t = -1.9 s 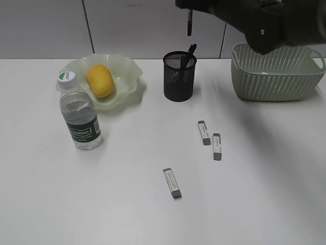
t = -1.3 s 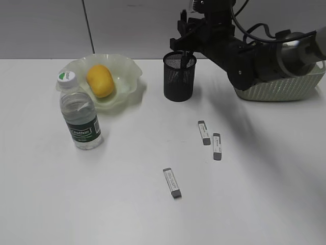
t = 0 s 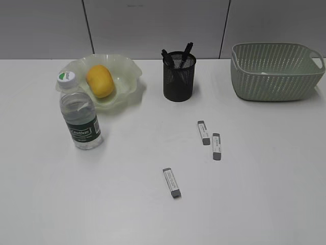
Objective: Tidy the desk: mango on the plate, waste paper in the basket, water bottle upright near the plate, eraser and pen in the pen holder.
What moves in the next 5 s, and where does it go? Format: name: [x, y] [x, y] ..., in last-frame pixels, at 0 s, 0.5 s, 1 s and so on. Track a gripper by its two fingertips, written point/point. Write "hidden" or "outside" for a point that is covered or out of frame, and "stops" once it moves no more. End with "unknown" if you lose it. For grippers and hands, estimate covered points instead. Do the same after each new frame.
grey eraser with white sleeve: [172, 183] [172, 183] [172, 183] [172, 183] [172, 183] [170, 182] [174, 103] [178, 27] [182, 42] [177, 60] hidden
robot's left gripper: outside outside outside [124, 160]/[142, 166] [164, 171]/[188, 171] [164, 175]/[174, 174] [185, 70]/[192, 70] [175, 13]/[181, 14] [185, 29]/[190, 30] [181, 35]/[193, 39] outside

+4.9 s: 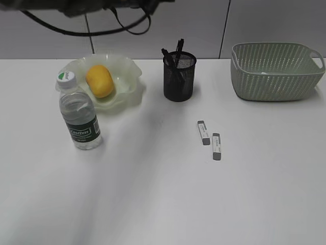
grey eraser with white sleeve: [217, 146] [217, 146] [217, 146] [217, 146] [217, 146] [220, 128] [223, 109] [226, 90] [200, 73] [178, 60] hidden
robot's left gripper: outside [44, 61]/[45, 61] outside outside stops
robot's right gripper: outside outside outside outside outside [242, 115]/[260, 115] [209, 151]/[225, 150] [225, 98]/[233, 97] [187, 30]/[194, 29] [174, 52]/[194, 49] [232, 69]/[257, 60]

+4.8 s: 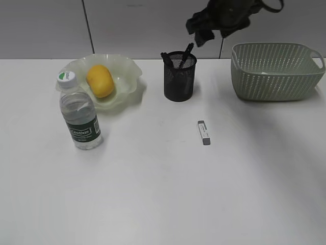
grey eraser with white sleeve: [204, 133] [204, 133] [204, 133] [204, 133] [204, 133] [204, 133] [204, 133] [203, 133] [199, 77] [189, 40] [178, 53]
robot's left gripper: outside outside outside outside [116, 87]/[134, 91] [182, 121]/[199, 121] [194, 120]/[211, 121] [196, 128]/[207, 129] [213, 68]/[219, 69] [185, 22]/[190, 22] [176, 38]/[186, 38]
robot's right gripper: [199, 42]/[222, 35] [319, 142]/outside outside outside stops

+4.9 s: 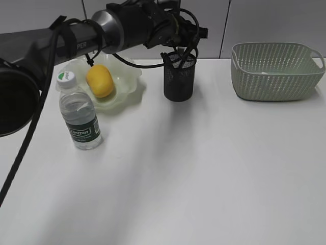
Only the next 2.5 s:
grey eraser with white sleeve: [179, 51] [176, 57] stops
robot's left gripper: [179, 36]/[187, 36] [171, 24]/[188, 23] outside [35, 67]/[49, 74] outside outside

